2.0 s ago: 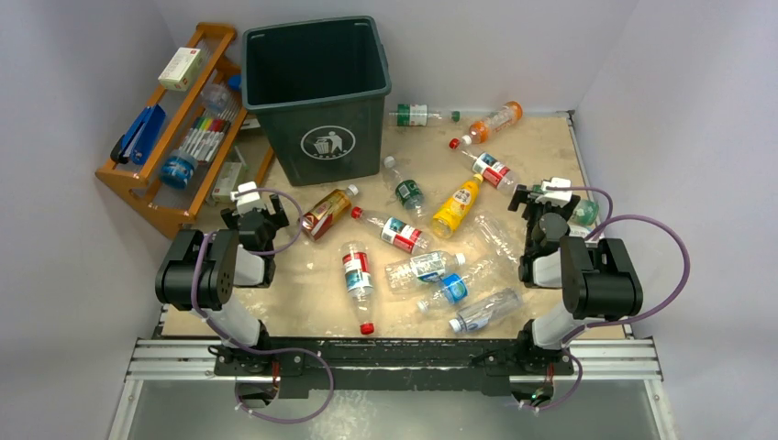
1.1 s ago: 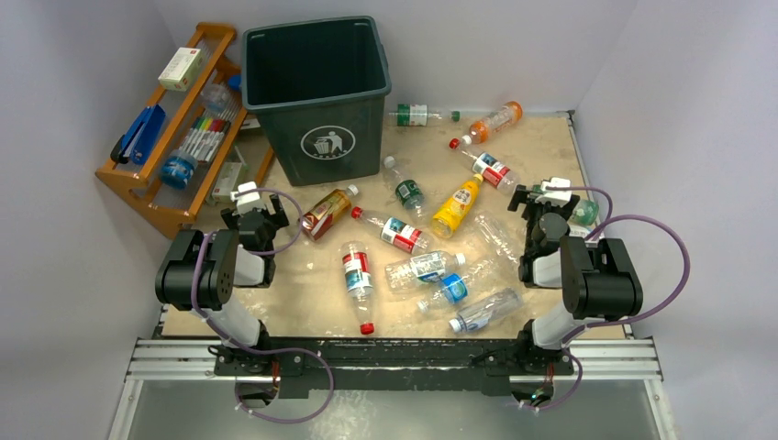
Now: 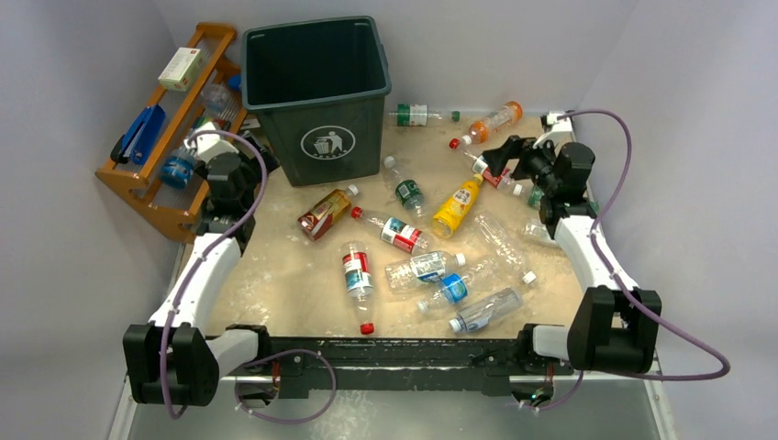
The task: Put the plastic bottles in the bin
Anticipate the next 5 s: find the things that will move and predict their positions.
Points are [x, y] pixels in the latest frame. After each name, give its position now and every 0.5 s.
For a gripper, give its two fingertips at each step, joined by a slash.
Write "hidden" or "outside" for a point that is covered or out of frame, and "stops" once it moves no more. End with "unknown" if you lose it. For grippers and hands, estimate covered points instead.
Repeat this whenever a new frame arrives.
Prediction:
clear bottle with red label and red cap: [357, 284] [357, 284] [357, 284] [357, 284] [357, 284] [357, 283] [357, 283] [360, 270] [363, 234] [350, 184] [329, 124]
robot's left gripper: [235, 166]/[266, 147] [272, 153]/[296, 134] [301, 168]/[323, 151] [321, 205]/[346, 192] [325, 248]/[350, 233] [333, 277]/[367, 272] [336, 273]/[362, 269] [346, 262]/[363, 260] [352, 216]/[370, 213] [332, 154]/[353, 149] [302, 99]/[323, 91]
robot's right gripper: [485, 151]/[515, 149] [477, 153]/[503, 146] [473, 168]/[493, 166] [464, 198]/[478, 198] [456, 209]/[474, 212] [454, 215]/[479, 214] [453, 222]/[479, 221] [453, 222]/[478, 221] [452, 220]/[478, 222] [448, 218]/[472, 226] [446, 208]/[469, 220]

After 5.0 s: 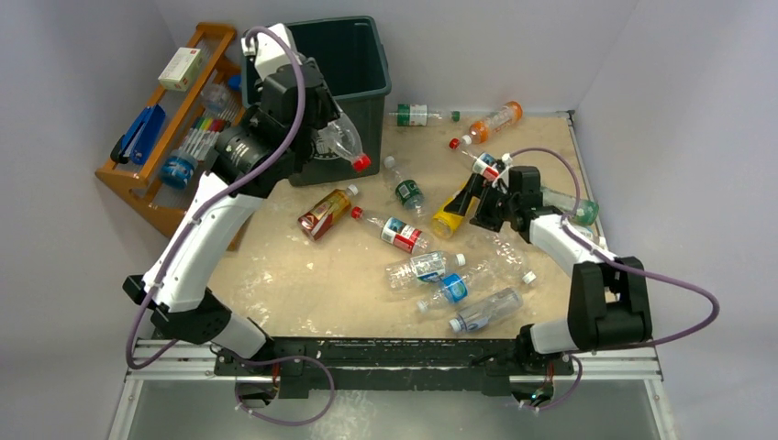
clear bottle with red label and red cap: [331, 126] [300, 84] [282, 48] [297, 60] hidden hidden hidden hidden hidden hidden hidden
yellow bottle: [456, 208] [456, 208] [456, 208] [456, 208] [456, 204] [452, 201] [454, 195] [463, 165] [463, 108] [447, 63] [411, 30]
robot's left gripper: [303, 101]/[324, 93] [276, 66]/[295, 55] [261, 43]/[275, 30] [279, 59]/[294, 44] [272, 65]/[293, 43] [251, 56]/[276, 33] [253, 119]/[279, 98] [275, 174]/[299, 156] [285, 195]/[307, 179] [288, 215]/[311, 199] [289, 216]/[312, 200]
robot's right gripper: [446, 208]/[469, 219] [445, 210]/[468, 224] [444, 206]/[466, 220] [444, 209]/[466, 223] [444, 209]/[464, 222] [445, 211]/[463, 222] [446, 213]/[462, 222] [456, 182]/[473, 190] [462, 132]/[481, 137] [444, 97]/[462, 100] [411, 59]/[429, 59]

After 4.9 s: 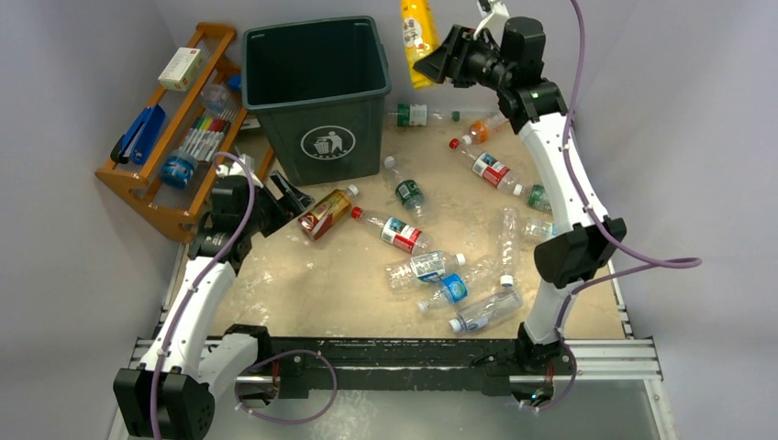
yellow bottle: [418, 32] [382, 24] [353, 28] [337, 52] hidden hidden hidden hidden hidden hidden hidden
amber bottle with red and gold label: [326, 213] [326, 213] [326, 213] [326, 213] [326, 213] [326, 213] [326, 213] [329, 213] [337, 213] [338, 205] [348, 160]
robot's left gripper: [289, 215]/[312, 199] [289, 217]/[312, 201] [288, 220]/[311, 205] [287, 222]/[311, 207] [284, 214]/[310, 198] [297, 209]/[328, 201] [298, 209]/[330, 207] [306, 216]/[338, 218] [319, 235]/[348, 238] [322, 230]/[346, 230] [332, 192]/[356, 191]
robot's right gripper: [416, 65]/[435, 66] [384, 57]/[400, 55] [355, 59]/[372, 54] [347, 63]/[370, 57] [362, 60]/[391, 50] [411, 134]/[441, 124] [427, 182]/[456, 171] [428, 195]/[456, 185] [427, 201]/[453, 191] stops

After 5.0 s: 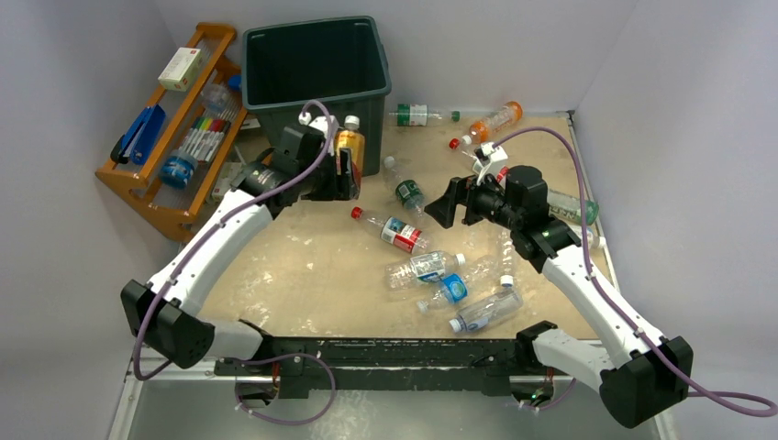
amber bottle with red and gold label: [349, 157] [365, 122] [370, 65] [333, 51] [308, 48] [304, 60] hidden hidden hidden hidden hidden
clear bottle with red label and red cap: [394, 231] [394, 231] [394, 231] [394, 231] [394, 231] [394, 231] [393, 230] [391, 227] [389, 222] [387, 172] [383, 115]
robot's left gripper: [332, 191]/[357, 191] [347, 162]/[370, 162] [364, 100]/[388, 98] [317, 72]/[340, 64] [300, 82]/[322, 73] [295, 93]/[322, 82] [290, 89]/[318, 77] [281, 104]/[310, 90] [289, 152]/[316, 139] [291, 172]/[318, 159] [300, 191]/[327, 179]
robot's right gripper: [426, 207]/[453, 197] [426, 209]/[453, 200] [426, 209]/[453, 200] [428, 217]/[455, 209] [423, 227]/[447, 221] [412, 231]/[436, 223] [404, 238]/[429, 227] [398, 252]/[421, 240] [398, 247]/[414, 238] [396, 204]/[415, 194] [393, 156]/[414, 145]

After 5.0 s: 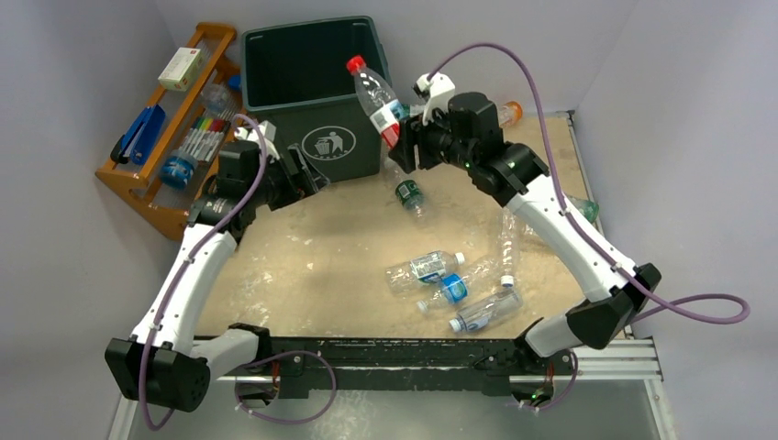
clear bottle with red label and red cap: [383, 111] [373, 80] [363, 50] [352, 24] [345, 60] [334, 93] hidden hidden hidden hidden hidden
robot's left gripper: [301, 192]/[328, 181] [326, 219]/[354, 212] [342, 241]/[371, 238] [362, 267]/[392, 269] [366, 270]/[396, 272] [371, 262]/[402, 266] [381, 256]/[411, 267] [392, 259]/[420, 274] [397, 267]/[424, 283] [402, 278]/[428, 297] [399, 280]/[421, 295]
robot's right gripper: [392, 152]/[413, 142] [373, 116]/[395, 105] [368, 76]/[391, 65] [357, 62]/[379, 51] [353, 62]/[385, 46] [364, 64]/[398, 46] [429, 114]/[465, 104] [429, 159]/[461, 151] [429, 182]/[459, 175] [428, 190]/[457, 183] [430, 196]/[459, 189]

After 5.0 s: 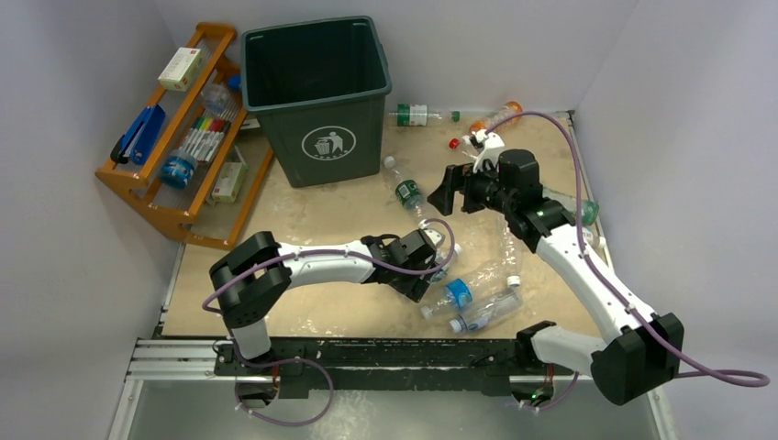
clear bottle with white and blue label: [429, 271] [427, 266] [426, 261] [425, 256] [429, 237] [430, 203] [414, 126] [368, 69] [313, 20] hidden hidden
robot's left gripper: [399, 280]/[420, 295] [404, 282]/[424, 294] [400, 281]/[420, 291] [399, 274]/[421, 284] [400, 264]/[422, 274] [404, 229]/[427, 240] [387, 159]/[413, 165] [360, 102]/[387, 103] [303, 58]/[329, 52] [296, 68]/[327, 60] [294, 69]/[327, 61]
robot's right gripper: [430, 197]/[459, 189] [431, 214]/[457, 205] [431, 215]/[456, 205] [432, 214]/[457, 204] [436, 208]/[462, 200] [444, 195]/[472, 187] [455, 204]/[485, 201] [453, 217]/[482, 216] [452, 220]/[481, 220] stops

